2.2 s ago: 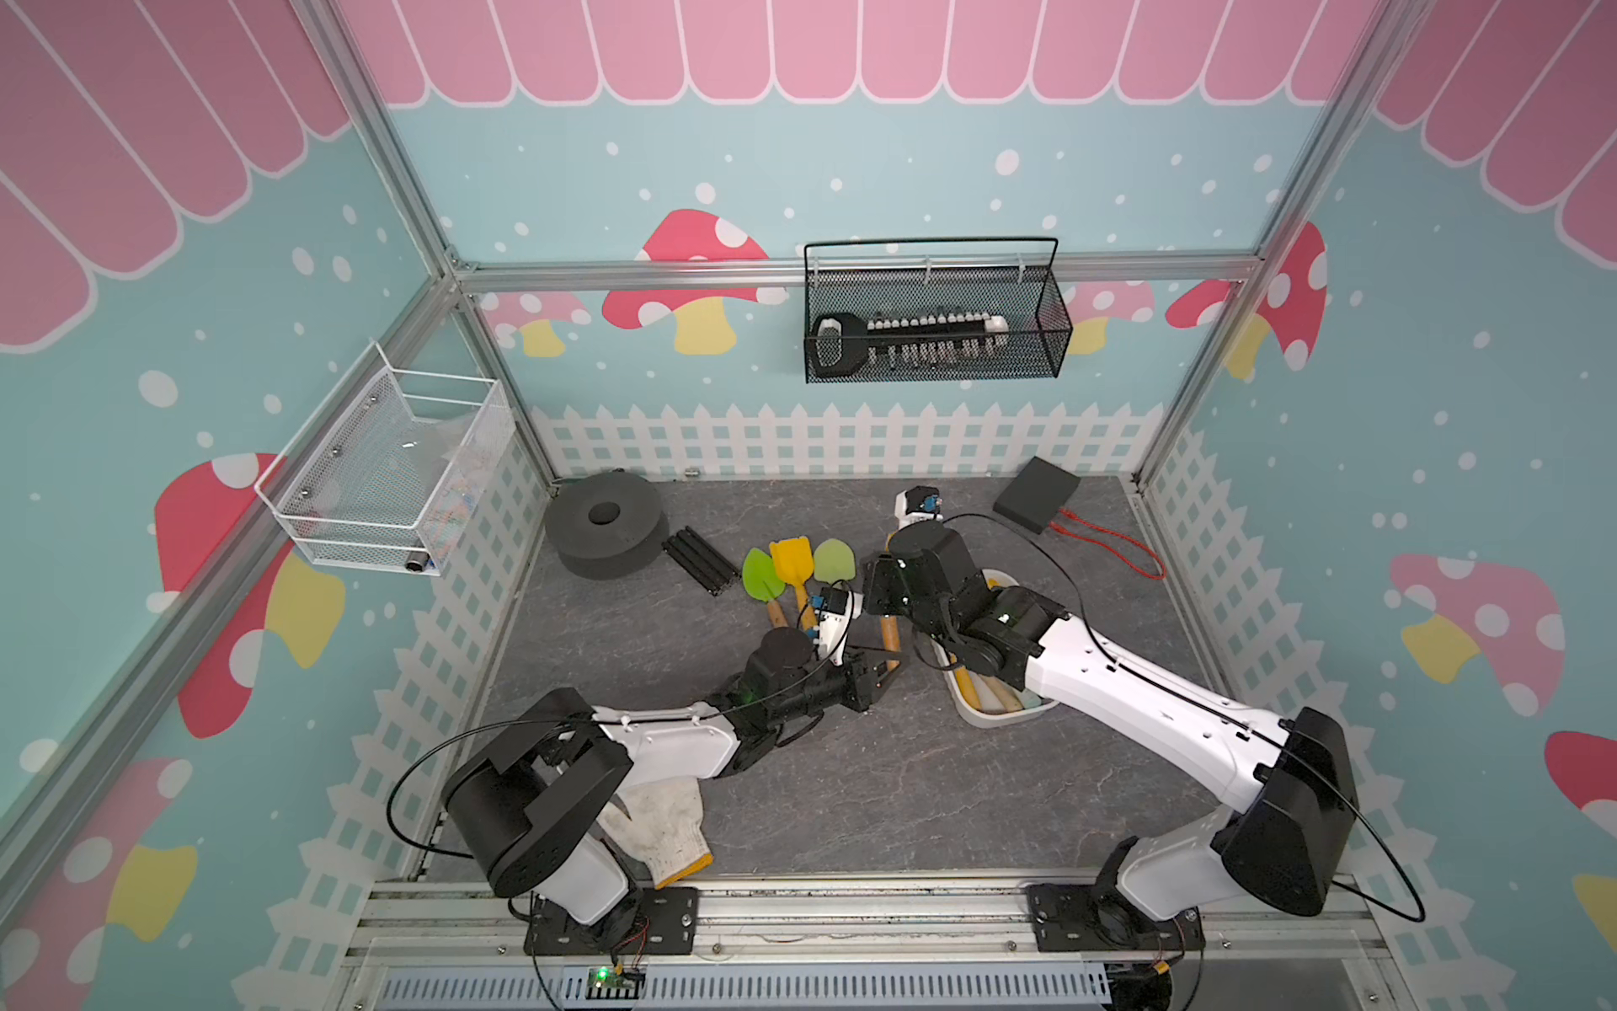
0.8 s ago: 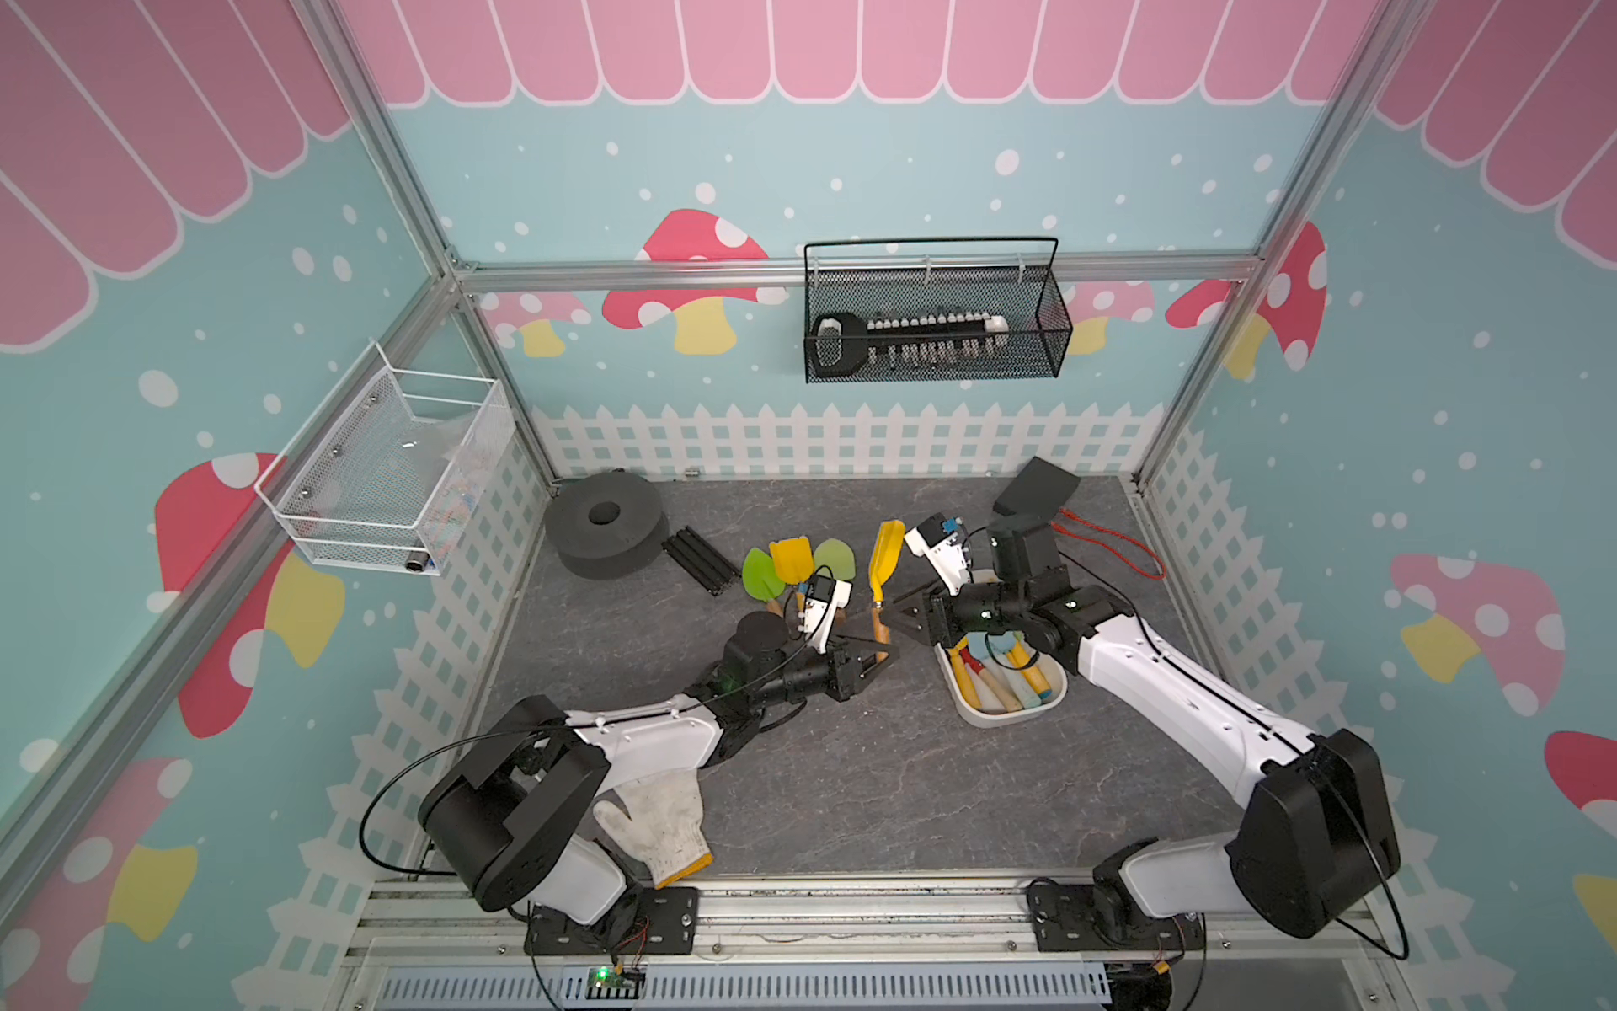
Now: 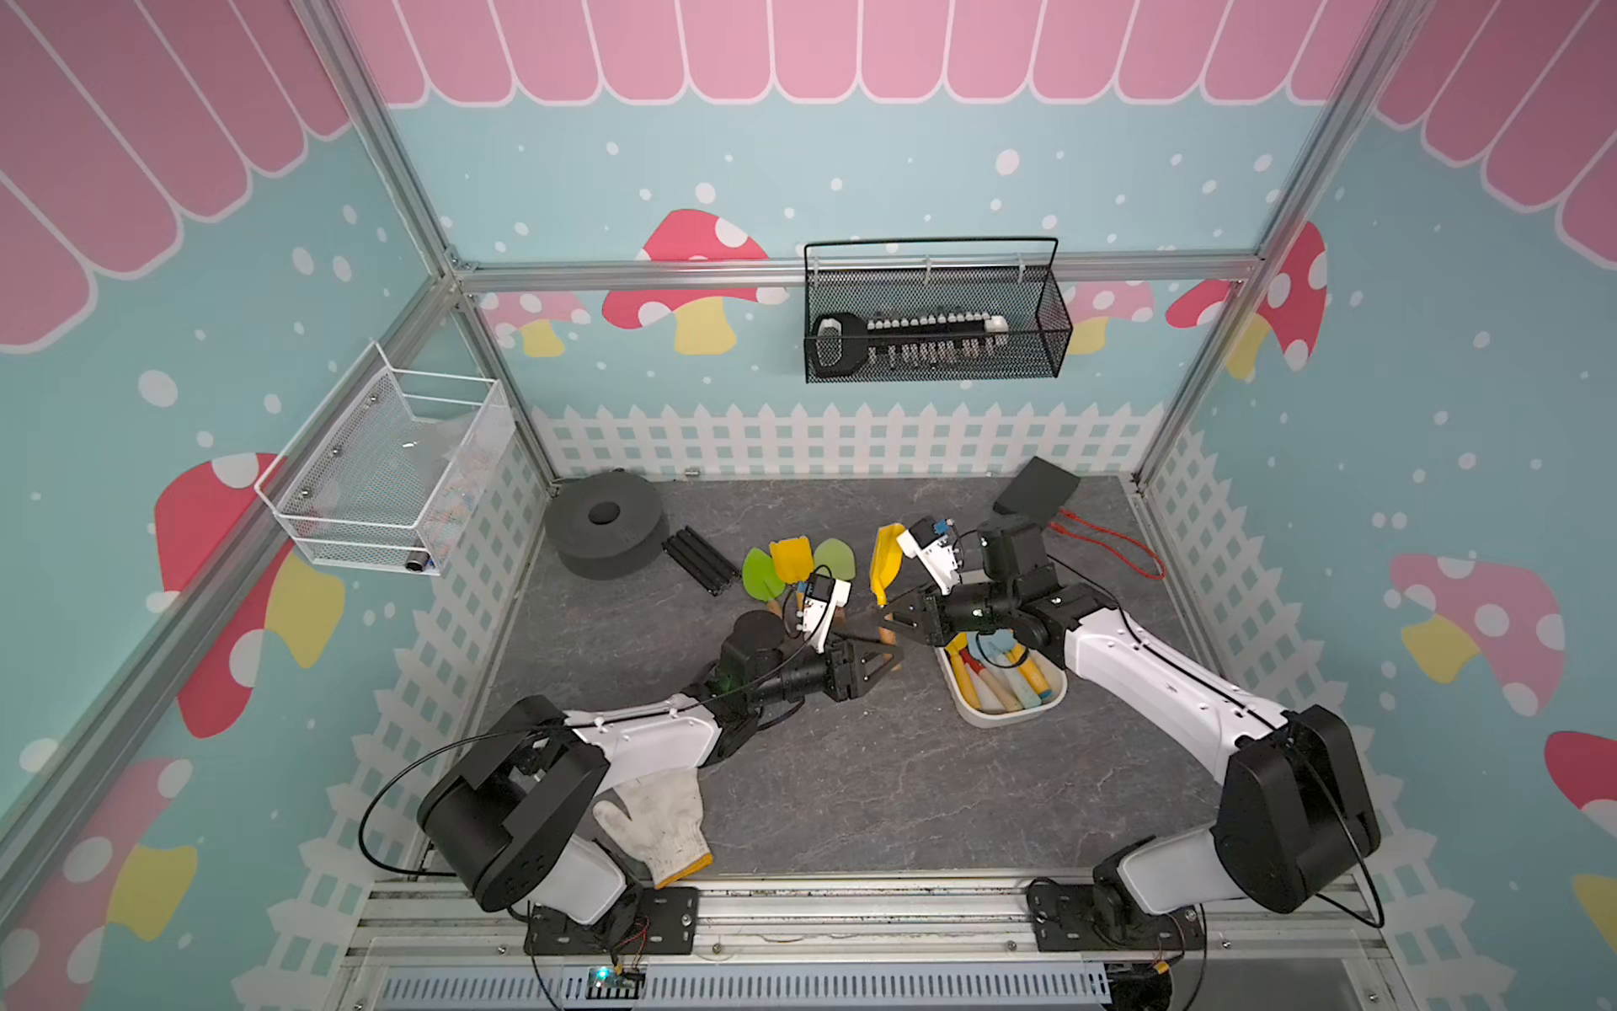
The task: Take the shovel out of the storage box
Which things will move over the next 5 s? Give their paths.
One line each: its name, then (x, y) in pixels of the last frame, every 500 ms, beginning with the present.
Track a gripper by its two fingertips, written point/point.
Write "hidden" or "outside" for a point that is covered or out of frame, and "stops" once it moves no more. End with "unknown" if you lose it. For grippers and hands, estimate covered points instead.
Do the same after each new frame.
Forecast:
robot's left gripper: (883, 647)/(901, 655) (831, 635)/(860, 640) (799, 637)/(834, 641) stops
robot's right gripper: (876, 617)/(882, 612) (883, 587)/(892, 585) (878, 595)/(888, 595) (873, 602)/(883, 602) (870, 591)/(880, 592) (867, 584)/(877, 586) (863, 581)/(879, 583) (863, 572)/(882, 574) (898, 582)/(927, 579) (946, 640)/(972, 634) (983, 662)/(1015, 654)

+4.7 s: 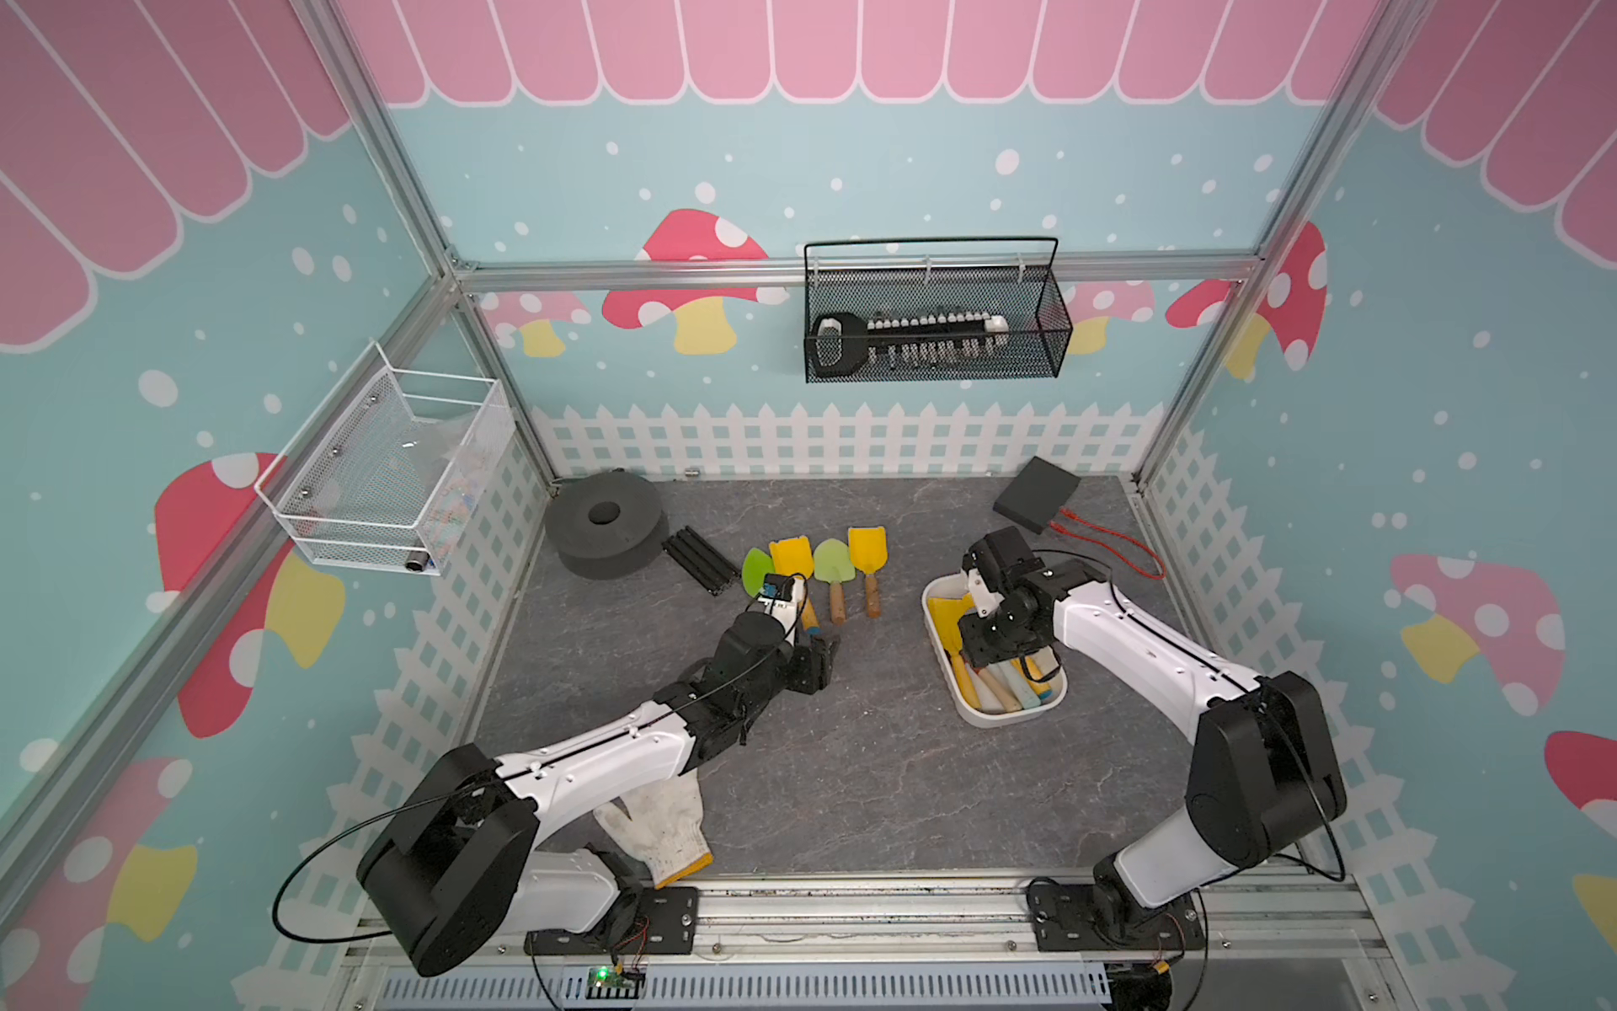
light blue shovel: (1001, 657) (1001, 657) (993, 655) (997, 651) (990, 650) (935, 659) (866, 671) (820, 685) (797, 706) stops
robot's left gripper: (799, 631)/(838, 639) (802, 633)/(841, 641) (801, 634)/(840, 642) (795, 632)/(834, 640) (782, 628)/(823, 634) (763, 626)/(805, 629) (735, 625)/(776, 620) stops
robot's right gripper: (968, 652)/(997, 645) (989, 676)/(1020, 667) (992, 687)/(1017, 680) (998, 681)/(1011, 677) (990, 671)/(1004, 668) (938, 681)/(951, 677) (863, 704)/(875, 701) (809, 711)/(821, 709) (792, 725)/(805, 724) stops

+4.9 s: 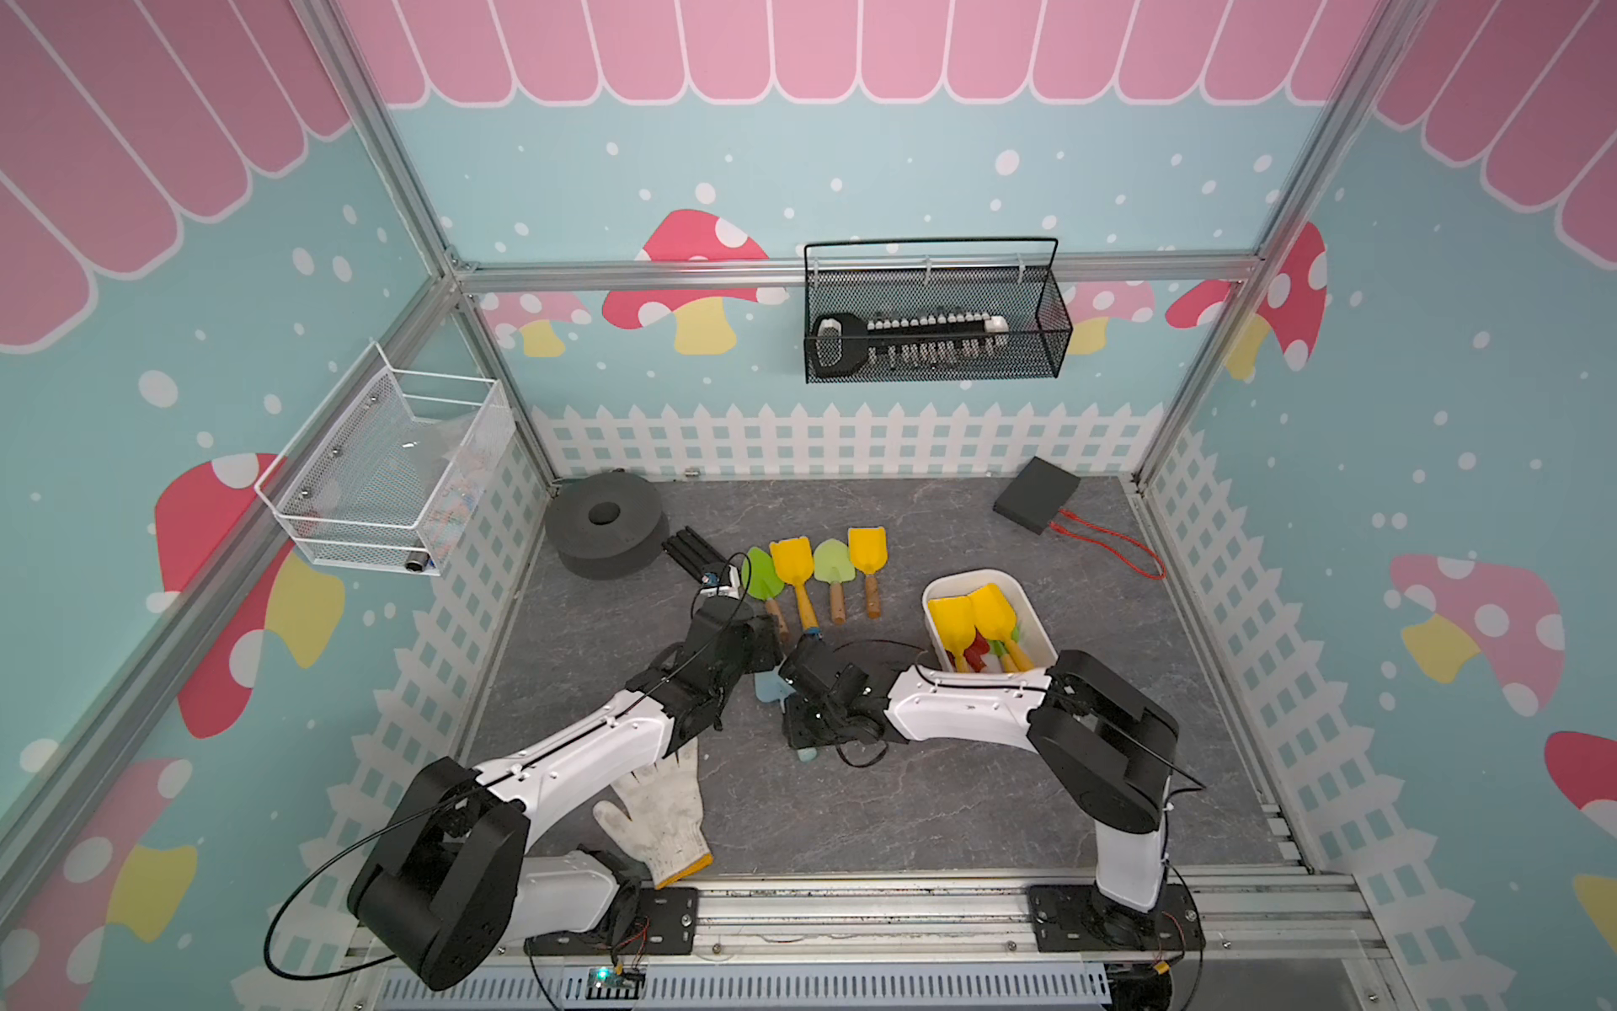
yellow scoop with blue-tipped handle: (958, 647) (958, 647) (958, 647) (958, 647) (958, 647) (958, 647) (955, 647) (961, 637) (971, 634) (953, 660) (911, 691)
robot's left gripper: (735, 626)/(776, 621) (740, 626)/(781, 622) (782, 633)/(822, 637) (821, 640)/(859, 651) (836, 649)/(872, 663) (834, 646)/(871, 661) (832, 645)/(869, 659) (828, 643)/(866, 657) (806, 636)/(847, 646) (790, 633)/(832, 641) (771, 625)/(812, 627)
robot's right gripper: (784, 728)/(805, 726) (797, 709)/(819, 703) (855, 685)/(875, 679) (939, 669)/(959, 666) (970, 648)/(983, 647) (964, 621)/(977, 621) (964, 619)/(967, 619) (970, 602)/(971, 602) (983, 590)/(984, 590) (969, 621)/(970, 621) (915, 652)/(915, 651)

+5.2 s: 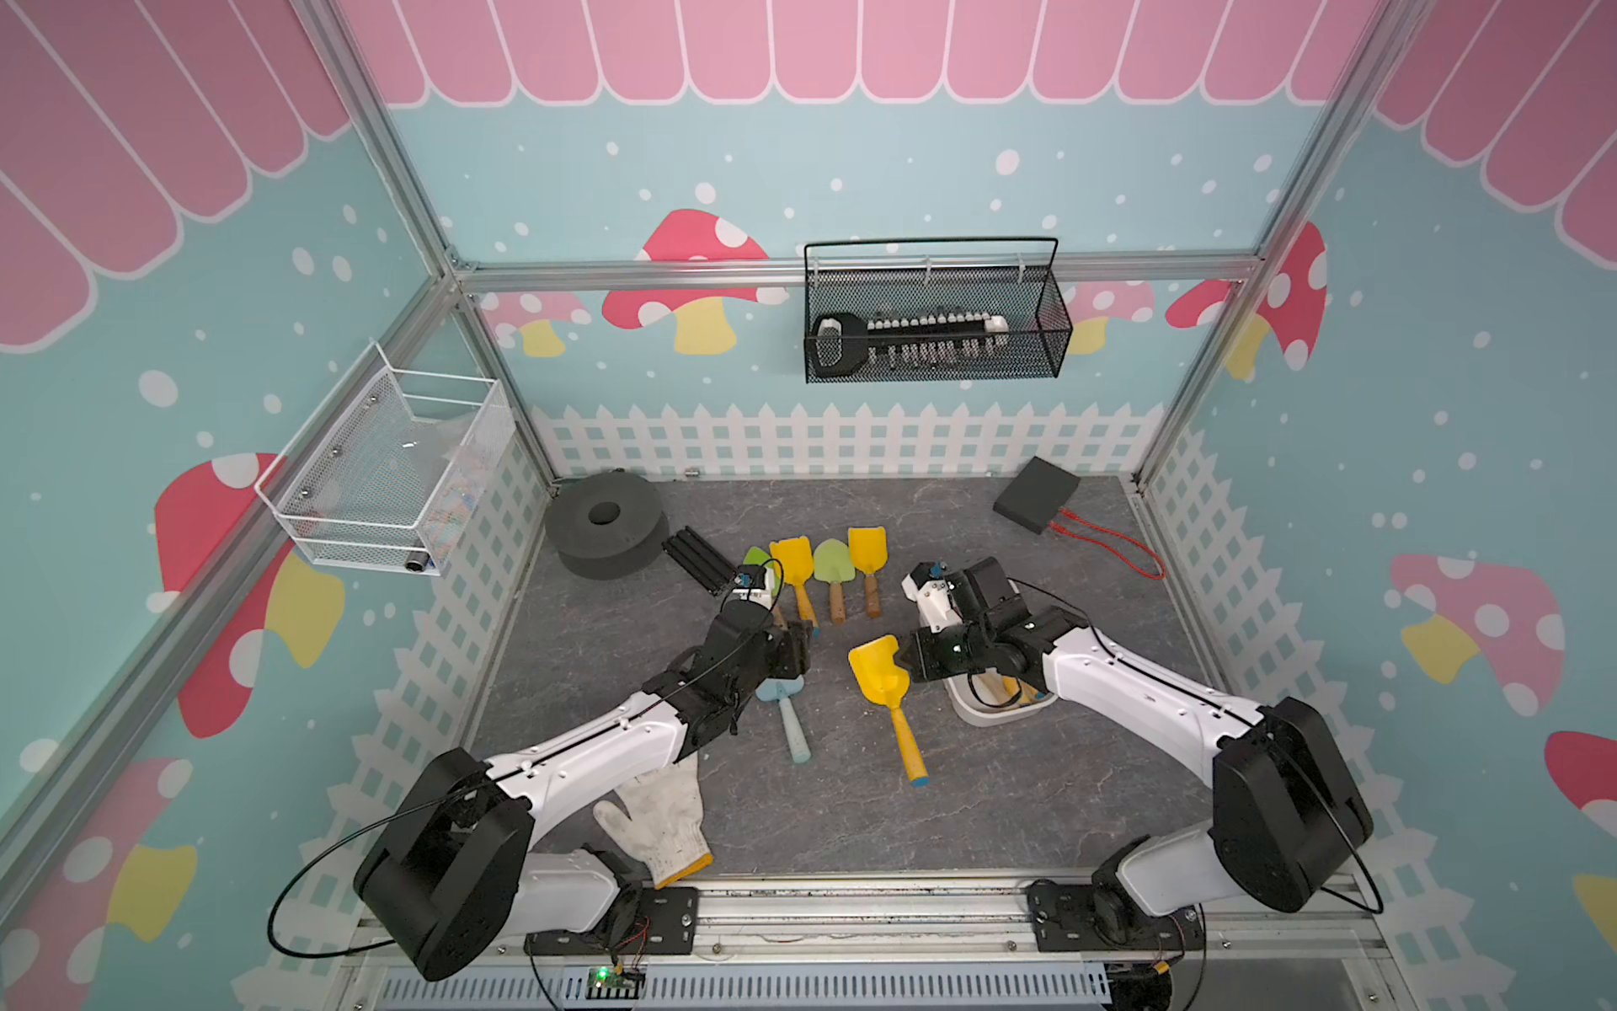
yellow scoop with blue-tipped handle: (889, 703) (857, 715) (836, 700) stops
robot's left gripper: (769, 625)/(811, 626) (767, 624)/(808, 626) (767, 625)/(808, 626) (767, 625)/(808, 626) (767, 625)/(808, 626) (767, 625)/(808, 626) (787, 626)/(827, 630) (833, 642)/(870, 656) stops
robot's right gripper: (896, 659)/(897, 659) (865, 676)/(865, 676) (846, 662)/(847, 662) (841, 659)/(841, 659) (835, 659)/(839, 659) (837, 660)/(852, 660) (857, 651)/(878, 645) (937, 632)/(957, 628) (983, 659)/(1006, 654) (1003, 659)/(1025, 653) (1001, 667)/(1022, 662)

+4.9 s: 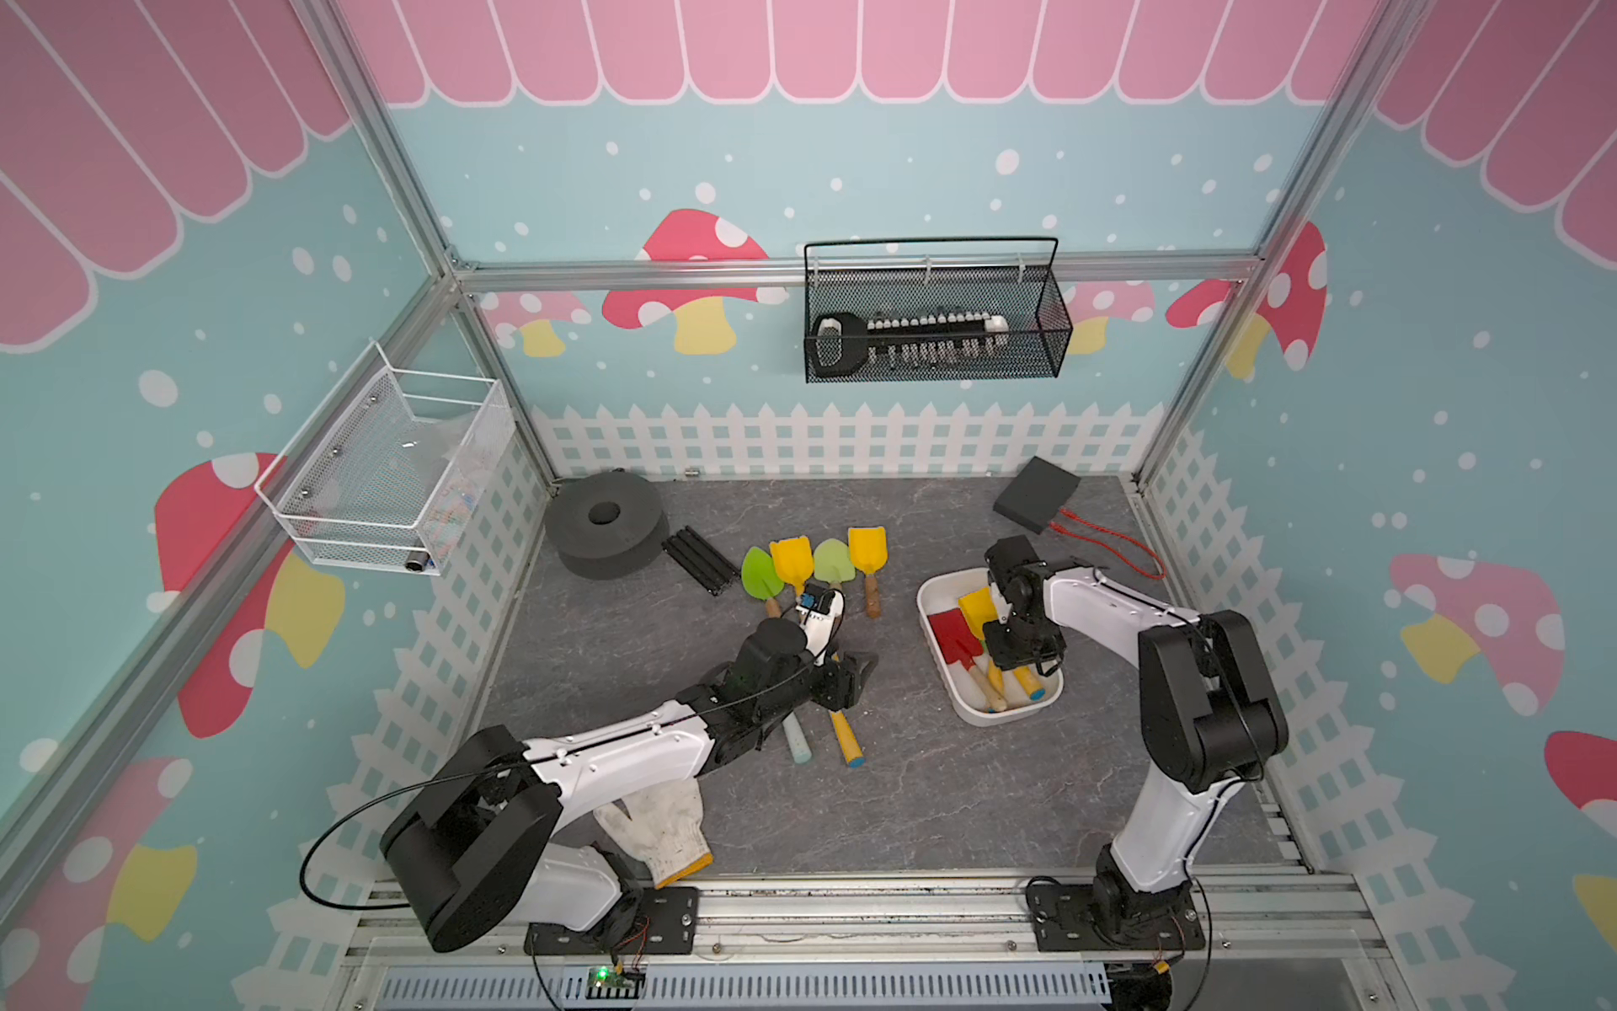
yellow shovel with blue-tipped handle: (1001, 642) (1001, 640) (998, 630) (984, 632) (942, 649) (907, 676) (883, 691) (871, 691) stops
robot's left gripper: (840, 645)/(877, 660) (838, 642)/(875, 658) (837, 641)/(874, 657) (820, 640)/(859, 653) (810, 638)/(850, 649) (799, 636)/(840, 644) (792, 633)/(834, 640) (792, 634)/(833, 641) (790, 632)/(832, 638) (791, 632)/(833, 638) (809, 631)/(847, 639)
robot's right gripper: (1004, 663)/(1026, 658) (1001, 662)/(1016, 659) (1002, 649)/(1014, 646) (987, 650)/(999, 647) (936, 672)/(948, 668) (907, 697)/(919, 693) (880, 713)/(892, 711) (871, 709)/(884, 708) (861, 708)/(880, 706) (869, 697)/(891, 693) (911, 664)/(936, 658)

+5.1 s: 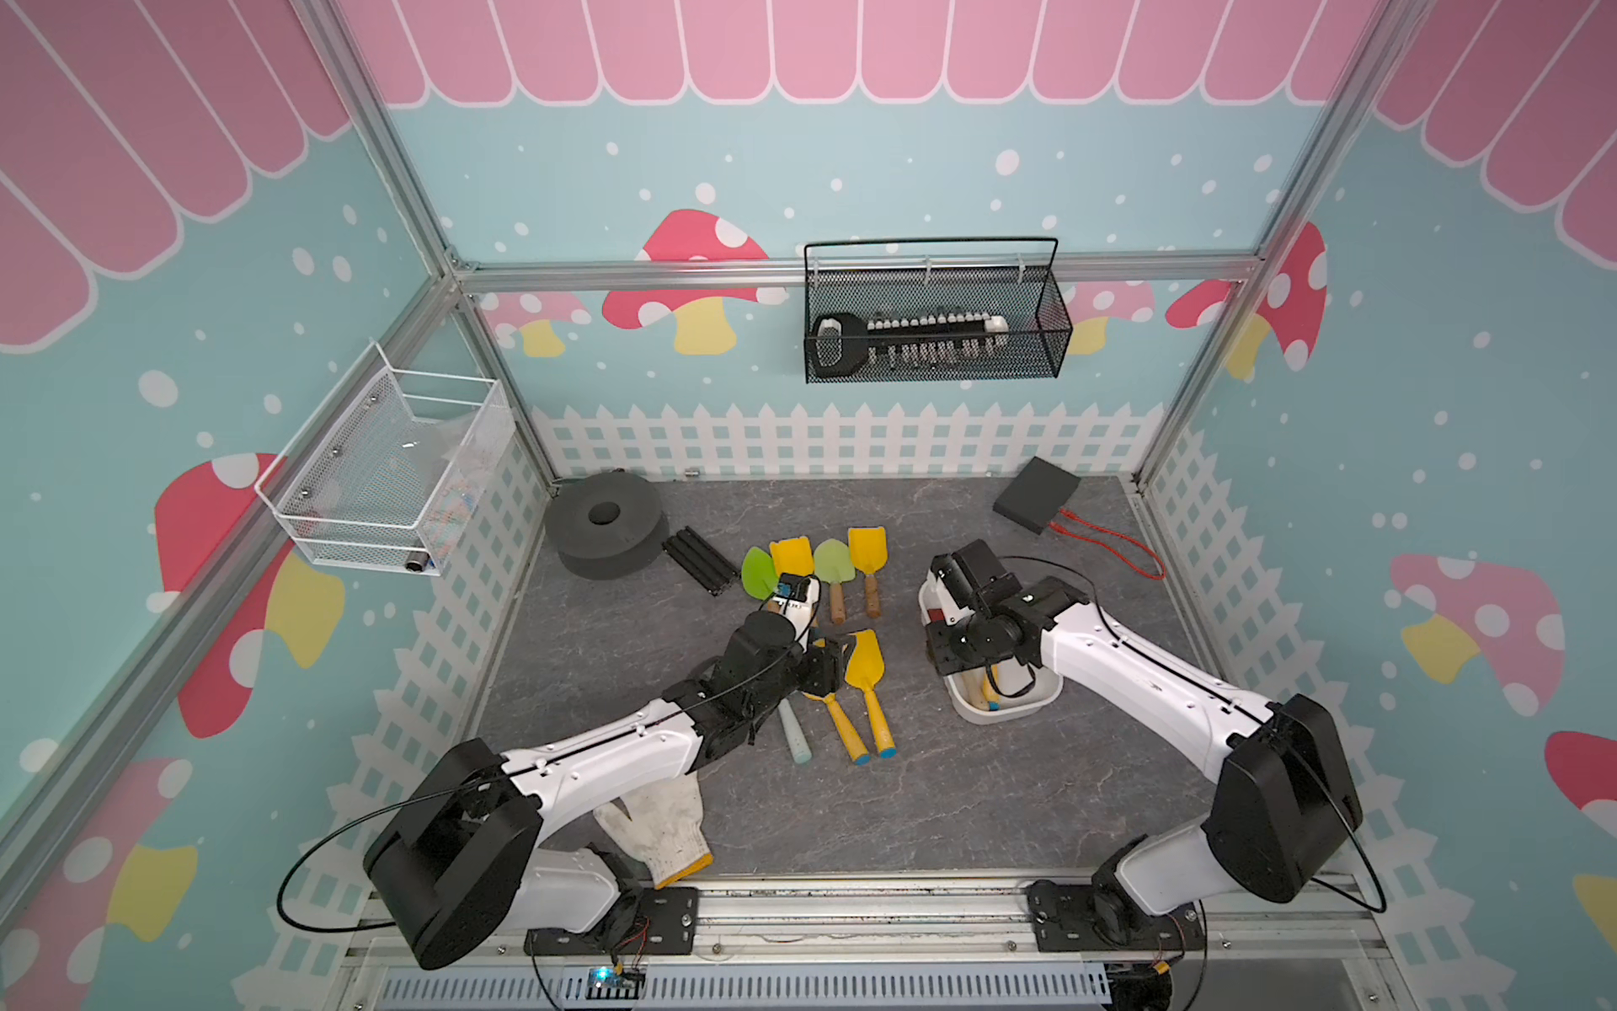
white storage box: (990, 645) (990, 645) (992, 640) (1000, 620) (1008, 604) stops
red shovel: (963, 652) (963, 652) (964, 649) (972, 629) (978, 609) stops
green shovel with yellow handle: (990, 650) (990, 650) (992, 646) (1003, 628) (1013, 614) stops
robot's right gripper: (929, 655)/(954, 649) (926, 657)/(945, 652) (932, 650)/(940, 648) (948, 620)/(952, 619) (951, 600)/(968, 599) (990, 595)/(1007, 595) (986, 592)/(1002, 594) (982, 574)/(996, 576) stops

